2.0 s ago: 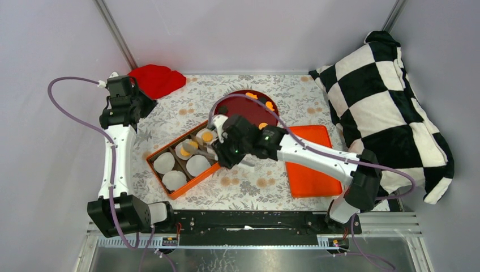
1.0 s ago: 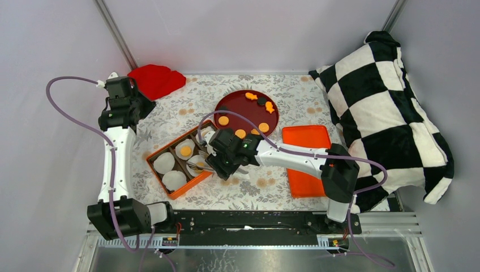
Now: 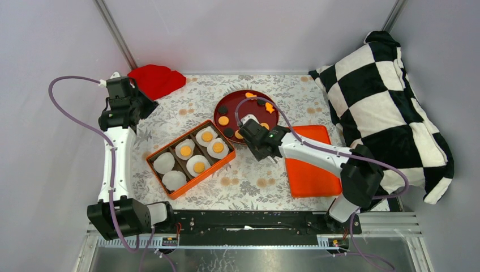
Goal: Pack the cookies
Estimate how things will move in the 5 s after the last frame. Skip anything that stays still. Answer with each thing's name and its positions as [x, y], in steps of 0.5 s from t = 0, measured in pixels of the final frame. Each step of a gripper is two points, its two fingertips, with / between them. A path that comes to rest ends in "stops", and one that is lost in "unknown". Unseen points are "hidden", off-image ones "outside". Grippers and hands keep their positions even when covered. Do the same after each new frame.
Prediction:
round orange cookie: [240, 134] [240, 134] hidden [248, 135] [249, 135] [237, 121] [172, 151] [164, 159] [167, 165] stops
metal tongs: [258, 146] [257, 145] [258, 145] [261, 146] [264, 148] [253, 137] [197, 161] [188, 167] [185, 165] [213, 149] [237, 136]
robot's left gripper: [157, 103]/[157, 103] [158, 104]/[158, 104] [158, 105]/[158, 105] [160, 105]/[160, 105] [164, 107]/[164, 107] [154, 96]/[154, 96] [137, 94]/[137, 94] [138, 95]/[138, 95] [140, 96]/[140, 96] stops
robot's right gripper: [260, 153]/[266, 149] [257, 157]/[265, 151] [257, 146]/[265, 141] [260, 157]/[269, 152] [265, 157]/[270, 154] [252, 144]/[259, 140] [201, 167]/[205, 161] [191, 173]/[195, 167] [188, 171]/[194, 162] [203, 159]/[209, 151] [240, 144]/[248, 138]

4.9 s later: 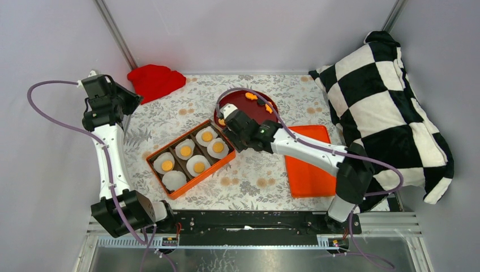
round orange cookie: [223, 120] [223, 120] [227, 117] [231, 116] hidden hidden hidden [236, 114] [197, 138] [179, 172] [175, 178]
metal tongs: [237, 136] [238, 135] [241, 132] [244, 130] [247, 128] [249, 127] [253, 125] [249, 130] [222, 149] [207, 177] [201, 180]
robot's right gripper: [237, 143]/[244, 137] [243, 148]/[250, 142] [240, 139]/[248, 133] [244, 139]/[252, 134] [249, 137]/[257, 132] [252, 133]/[261, 128] [254, 134]/[261, 131] [251, 135]/[257, 132] [224, 160]/[229, 154] [207, 188]/[210, 181] [207, 186]/[210, 179]

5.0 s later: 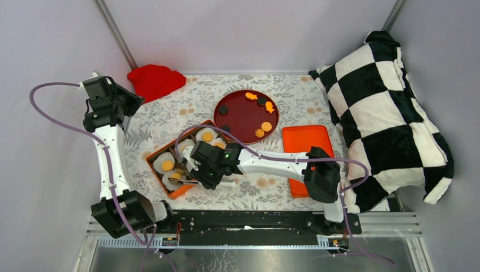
metal tongs: [201, 180] [201, 181] [206, 175] [270, 124] [295, 96] [297, 98] [299, 98] stops
dark red round plate: [246, 116] [246, 116] [246, 116] [246, 116] [246, 116] [246, 116] [246, 116] [246, 116] [247, 116] [254, 114] [267, 110]
robot's left gripper: [144, 97]/[144, 97] [144, 98]/[144, 98] [144, 97]/[144, 97] [148, 96]/[148, 96] [167, 96]/[167, 96] [189, 100]/[189, 100] [196, 103]/[196, 103] [202, 107]/[202, 107] [201, 114]/[201, 114] [208, 117]/[208, 117] [213, 130]/[213, 130]
robot's right gripper: [207, 186]/[210, 179] [206, 188]/[211, 178] [213, 181]/[213, 180] [250, 125]/[252, 124] [290, 100]/[293, 100] [295, 104]/[303, 105] [292, 105]/[304, 106] [267, 103]/[268, 103] [269, 113]/[269, 113] [285, 110]/[285, 110] [291, 101]/[291, 101]

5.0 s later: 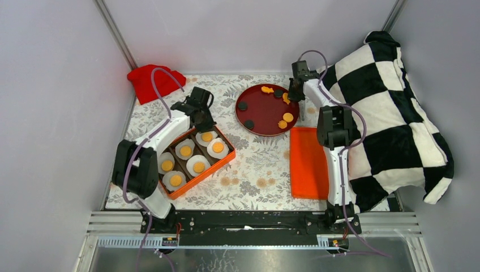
round orange cookie: [199, 167] [199, 167] [207, 156] [217, 150] [221, 147] stops
round orange cookie: [167, 165] hidden hidden hidden [193, 137] [193, 137] [193, 137] hidden hidden hidden [193, 137]
round orange cookie: [175, 180] [175, 180] [184, 169] [193, 157] [196, 153] stops
orange box with paper cups: [191, 159] [191, 159] [200, 149] [213, 141] [217, 137] stops
dark red round plate: [267, 110] [267, 110] [267, 110] [274, 106] stops
orange rectangular lid: [316, 163] [316, 163] [316, 163] [316, 163] [314, 164] [316, 167] [297, 158] [289, 152] [278, 143] [276, 139] [266, 119]
robot's left gripper: [213, 129]/[213, 129] [211, 128]/[211, 128] [218, 117]/[218, 117] [237, 115]/[237, 115] [233, 114]/[233, 114] [237, 117]/[240, 116] [252, 124]/[264, 122] [252, 132]/[264, 128] [259, 136]/[268, 133] [264, 133]/[265, 132] [252, 105]/[253, 104]
robot's right gripper: [291, 101]/[291, 101] [294, 90]/[294, 90] [292, 149]/[297, 150] [293, 159]/[298, 160] [287, 160]/[290, 160] [291, 163]/[291, 163] [282, 157]/[282, 157] [274, 151]/[274, 151] [262, 144]/[262, 144] [256, 144]/[256, 144] [257, 133]/[267, 127]

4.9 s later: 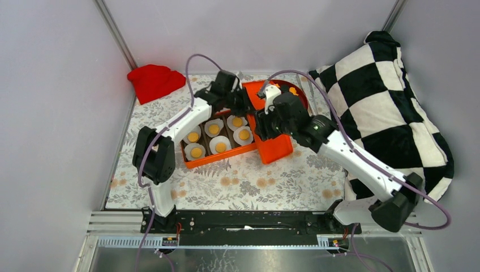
orange rectangular lid: [267, 122] [254, 101] [248, 104] [248, 104] [245, 109] [242, 110] [246, 87] [251, 73] [234, 82] [244, 90] [268, 83]
robot's left gripper: [255, 113]/[256, 113] [239, 95]/[240, 94] [234, 98]/[235, 97] [232, 95]/[232, 94] [228, 100]/[229, 99] [226, 100]/[230, 94] [210, 59]/[215, 55] [198, 79]/[198, 79] [188, 90]/[188, 90] [202, 107]/[202, 107] [224, 91]/[224, 91]
robot's right gripper: [255, 131]/[265, 126] [263, 144]/[273, 137] [255, 141]/[265, 133] [249, 147]/[258, 138] [247, 139]/[250, 136] [249, 134]/[252, 132] [261, 119]/[264, 118] [270, 66]/[272, 66] [262, 77]/[262, 79] [270, 78]/[270, 79] [296, 70]/[296, 71]

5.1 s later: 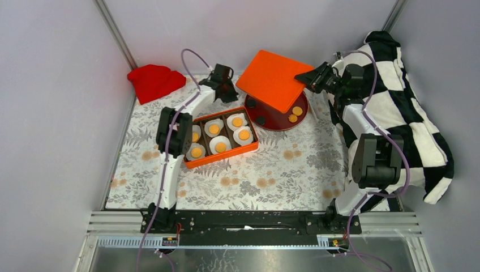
round orange cookie: [221, 147] [220, 153] [218, 158] [218, 159] [218, 159] [218, 159] hidden hidden hidden hidden hidden
orange box with paper cups: [217, 137] [218, 143] [218, 147] [218, 148] [218, 148] [219, 148] [222, 147] stops
orange rectangular lid: [275, 80] [279, 76] [272, 78] [234, 105] [212, 136] [214, 140] [223, 141] stops
robot's left gripper: [234, 98]/[234, 98] [242, 112]/[242, 112] [233, 104]/[233, 104] [192, 100]/[192, 100] [187, 121]/[187, 121] [190, 125]/[190, 125] [196, 131]/[196, 131] [201, 146]/[201, 146] [203, 147]/[203, 147] [200, 137]/[200, 137] [171, 151]/[171, 151]
robot's right gripper: [295, 76]/[296, 78] [300, 73]/[301, 74] [298, 77]/[298, 78] [255, 101]/[255, 102] [234, 119]/[234, 120] [235, 126]/[236, 127] [248, 129]/[248, 131] [249, 128]/[251, 131] [262, 124]/[266, 129] [275, 131]/[276, 131] [276, 137]/[276, 137]

